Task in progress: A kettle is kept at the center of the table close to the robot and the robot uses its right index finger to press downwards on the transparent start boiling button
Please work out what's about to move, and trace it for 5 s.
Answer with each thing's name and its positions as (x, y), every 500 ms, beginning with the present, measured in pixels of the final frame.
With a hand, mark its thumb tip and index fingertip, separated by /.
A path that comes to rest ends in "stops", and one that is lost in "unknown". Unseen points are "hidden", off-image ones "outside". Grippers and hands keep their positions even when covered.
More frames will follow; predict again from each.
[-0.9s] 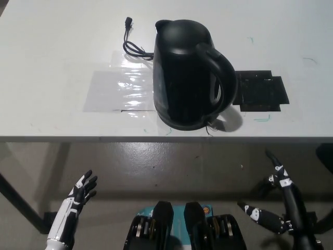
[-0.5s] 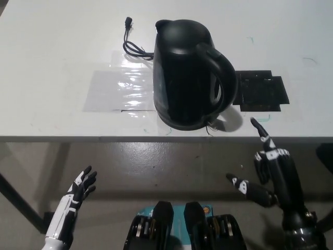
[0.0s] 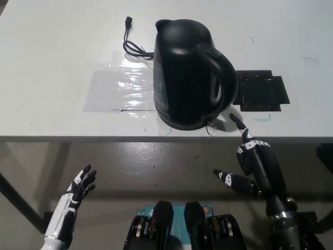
left robot hand: (81, 184)/(89, 166) (80, 183)/(89, 165) (80, 183)/(89, 165) (80, 183)/(89, 165) (82, 183)/(91, 164) (83, 182)/(92, 164) (83, 181)/(92, 163) (84, 181)/(93, 163) (84, 181)/(94, 162) (84, 179)/(94, 161) (84, 178)/(94, 159)
right robot hand: (215, 171)/(231, 115) (210, 177)/(218, 122) (208, 176)/(211, 123) (208, 174)/(210, 121) (208, 173)/(210, 121) (208, 170)/(213, 118) (208, 170)/(214, 118) (210, 174)/(214, 122) (211, 163)/(217, 117) (210, 170)/(228, 109) (225, 201)/(248, 135)

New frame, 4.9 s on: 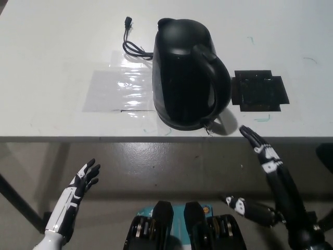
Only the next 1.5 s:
right robot hand: (220, 197)/(241, 129) (246, 219)/(275, 159) (252, 219)/(284, 167) (250, 215)/(284, 165)

